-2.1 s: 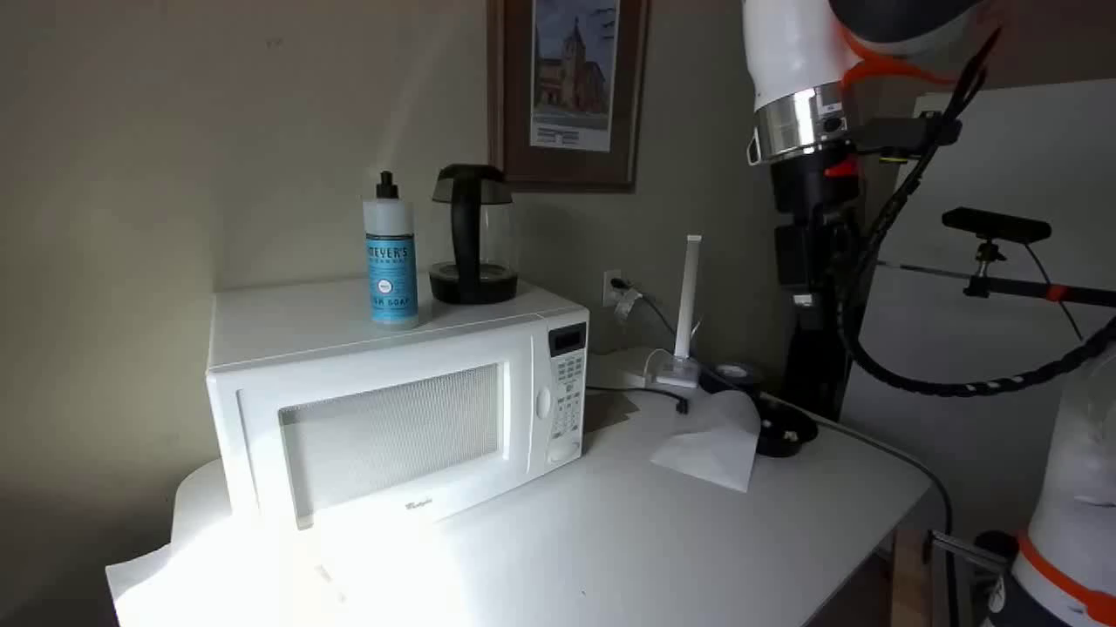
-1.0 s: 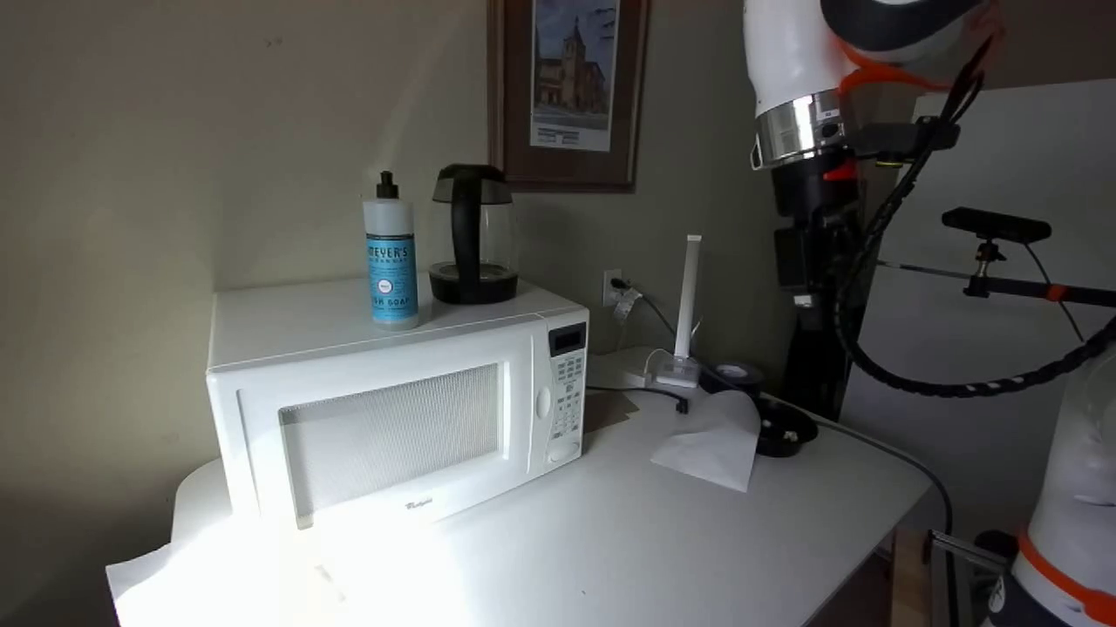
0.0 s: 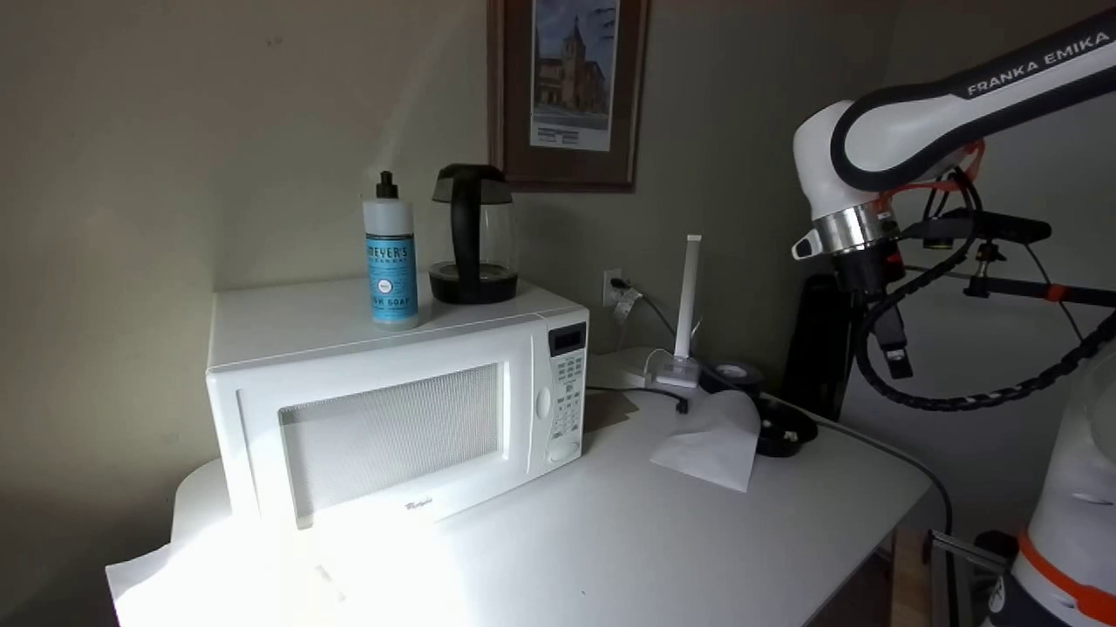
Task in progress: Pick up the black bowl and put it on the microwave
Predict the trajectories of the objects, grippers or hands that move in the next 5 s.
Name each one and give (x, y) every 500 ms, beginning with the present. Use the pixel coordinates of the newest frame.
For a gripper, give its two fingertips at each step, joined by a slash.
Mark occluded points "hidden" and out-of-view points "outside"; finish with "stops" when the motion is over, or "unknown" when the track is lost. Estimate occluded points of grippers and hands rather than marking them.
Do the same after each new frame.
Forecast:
gripper: (896, 359)/(904, 376) (821, 351)/(820, 370) (806, 395)/(802, 413) (788, 384)/(787, 405) (791, 403)/(803, 424) (800, 411)/(812, 434) (791, 404)/(798, 428) (791, 412)/(793, 435) (801, 418)/(801, 443) (792, 406)/(790, 432) (772, 403)/(763, 427)

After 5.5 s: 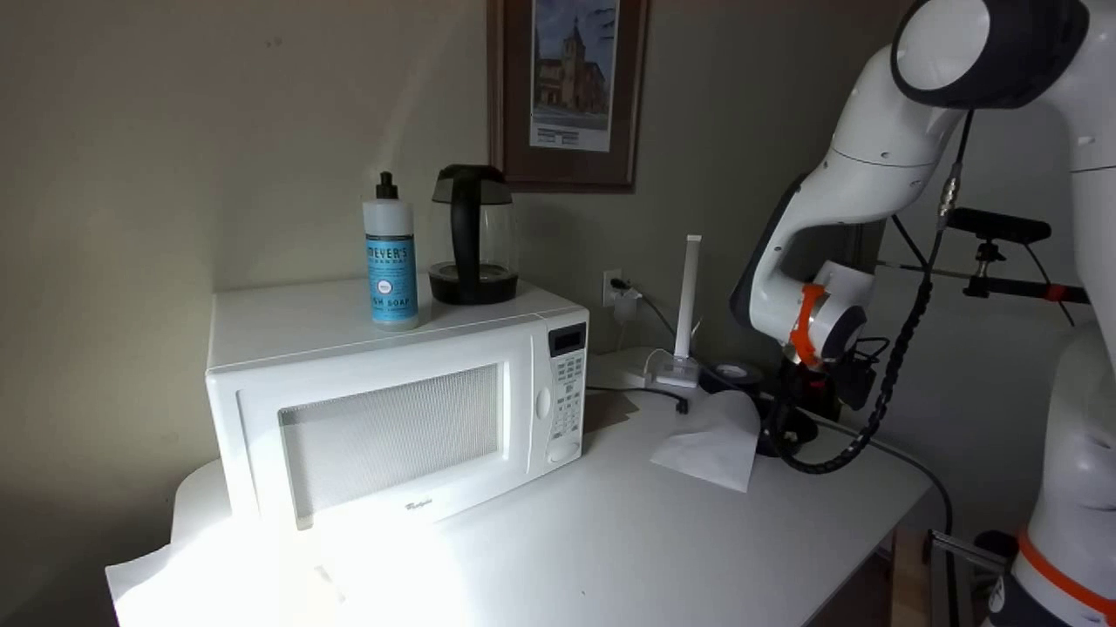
black bowl: (778, 427) (774, 423) (770, 420) (770, 419) (775, 412) (782, 401) (783, 376) (762, 352) (725, 340) (651, 366) (602, 386)
white paper towel: (711, 441) (710, 441) (708, 441) (709, 440) (711, 440) (709, 445) (708, 448) (697, 453) stops
gripper: (780, 424)/(767, 444) (770, 445)/(764, 467) (759, 440)/(758, 452) (762, 436)/(761, 448) (774, 435)/(774, 437) (805, 432)/(806, 435) (837, 394)/(838, 396) (803, 357)/(804, 360) (731, 369)/(732, 371) (659, 405)/(660, 408) (636, 425)/(637, 429)

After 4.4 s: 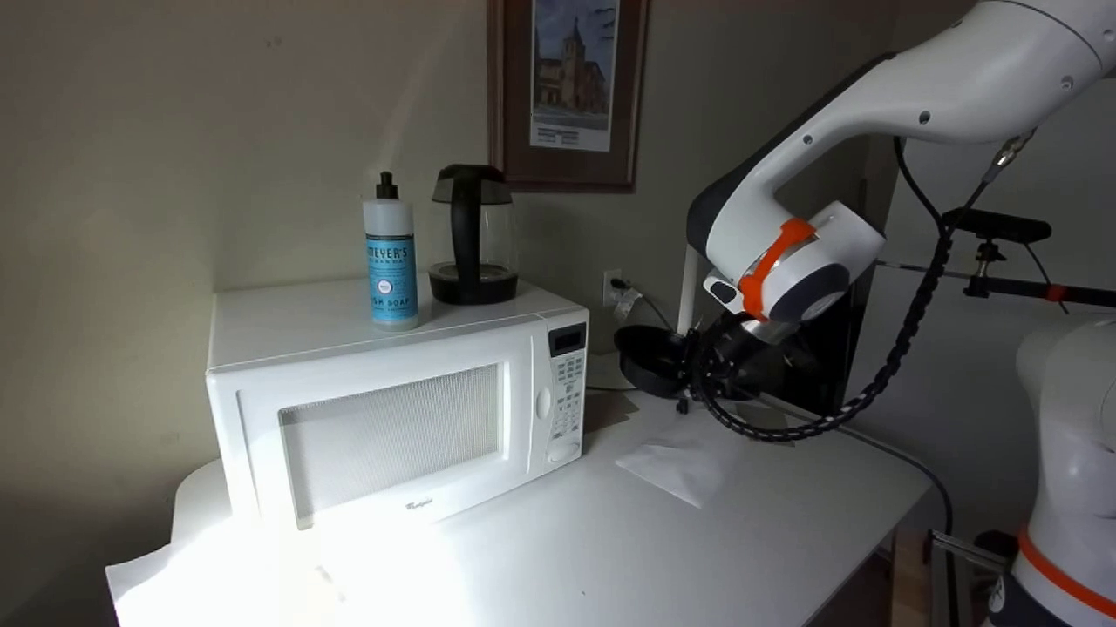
black bowl: (661, 361) (611, 388) (568, 380) (488, 352) (430, 327) (387, 297) (343, 261) (310, 257) (306, 298) (356, 331) (400, 346)
gripper: (673, 396)/(674, 399) (635, 426)/(637, 429) (594, 421)/(596, 425) (497, 414)/(500, 418) (489, 380)/(492, 383) (438, 332)/(442, 335) (399, 273)/(403, 276) (383, 284)/(387, 287) (386, 335)/(390, 338) (410, 343)/(414, 346) (442, 372)/(447, 374)

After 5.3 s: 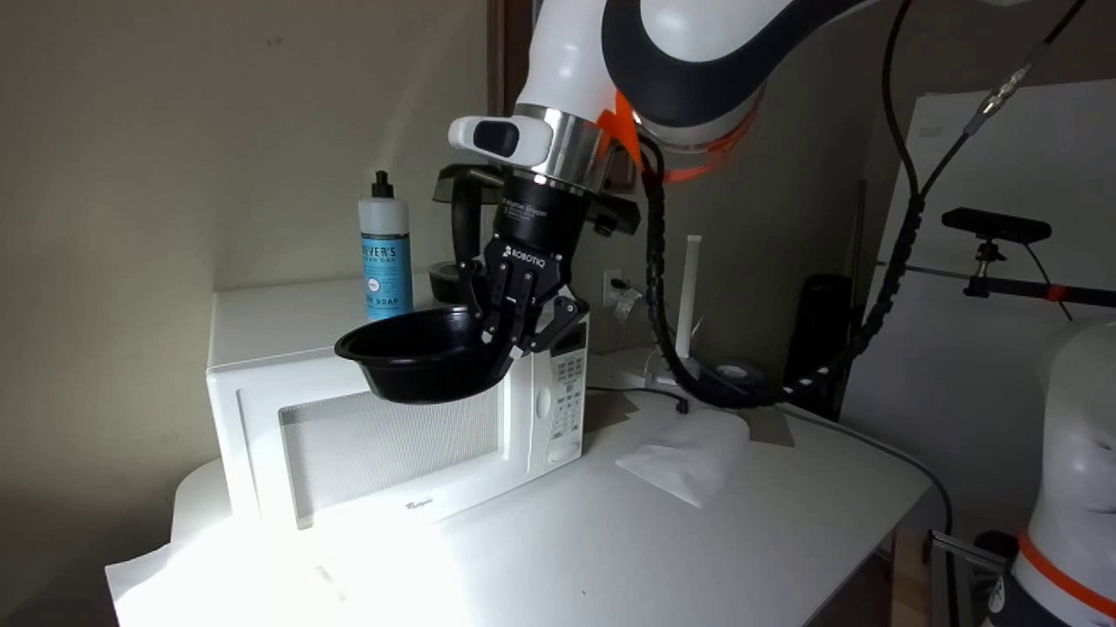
black bowl: (424, 354) (489, 321) (497, 305) (480, 302) (452, 304) (427, 303) (408, 295) (381, 289) (366, 288) (360, 307) (353, 308)
dish soap bottle with blue label: (385, 254) (385, 254) (385, 254) (385, 254) (382, 253) (372, 250) (358, 247) (339, 245) (327, 244) stops
gripper: (495, 373)/(499, 375) (547, 342)/(550, 345) (548, 331)/(551, 333) (531, 324)/(534, 326) (494, 326)/(497, 329) (477, 327)/(480, 329) (457, 316)/(460, 318) (432, 308)/(435, 310) (419, 301)/(422, 303) (412, 320)/(415, 321) (397, 322)/(407, 327)

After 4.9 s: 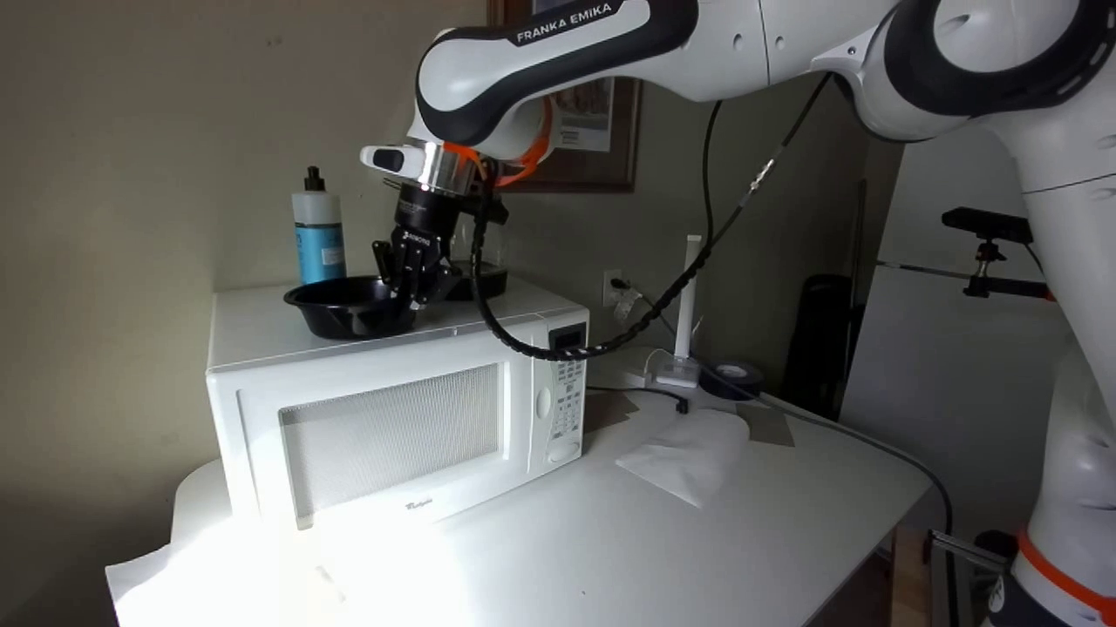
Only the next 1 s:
gripper: (403, 322)/(407, 324) (375, 311)/(408, 326) (373, 246)/(436, 277)

